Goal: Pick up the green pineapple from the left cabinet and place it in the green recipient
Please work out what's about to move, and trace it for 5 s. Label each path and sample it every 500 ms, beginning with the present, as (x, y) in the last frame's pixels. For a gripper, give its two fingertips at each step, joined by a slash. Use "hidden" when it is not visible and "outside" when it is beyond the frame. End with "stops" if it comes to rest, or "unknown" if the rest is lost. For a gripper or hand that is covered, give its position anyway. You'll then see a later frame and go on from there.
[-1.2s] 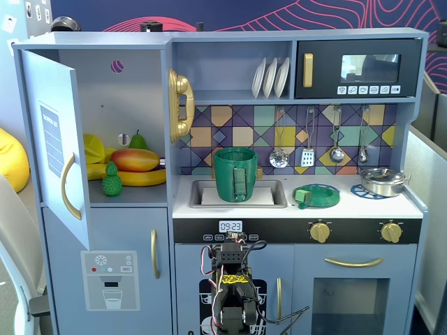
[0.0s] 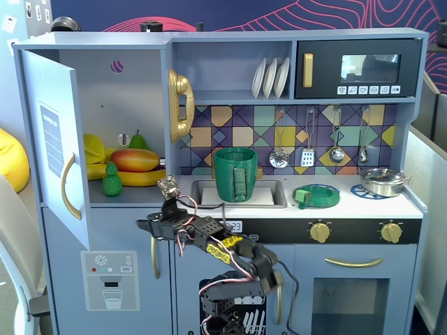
green toy pineapple: (112, 180) (112, 180) (112, 180) (112, 180) (112, 180) (112, 180) (112, 180) (127, 177) (176, 157) hidden hidden
gripper: (141, 208)/(142, 210) (132, 183)/(132, 210) (132, 176)/(132, 207) (130, 174)/(133, 204) (125, 171)/(127, 200) (118, 170)/(120, 196) (111, 170)/(111, 176) (123, 169)/(125, 174) (173, 145)/(174, 151) (222, 128)/(222, 134) (236, 131)/(236, 137)

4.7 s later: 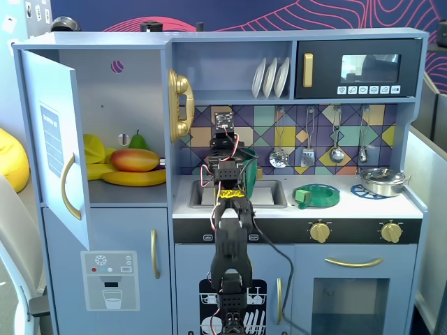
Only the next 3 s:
gripper: (227, 128)/(227, 133) (238, 131)/(238, 138) (240, 131)/(238, 161) (240, 170)/(241, 202) (239, 240)/(240, 269) (238, 303)/(237, 315) (238, 302)/(237, 309)

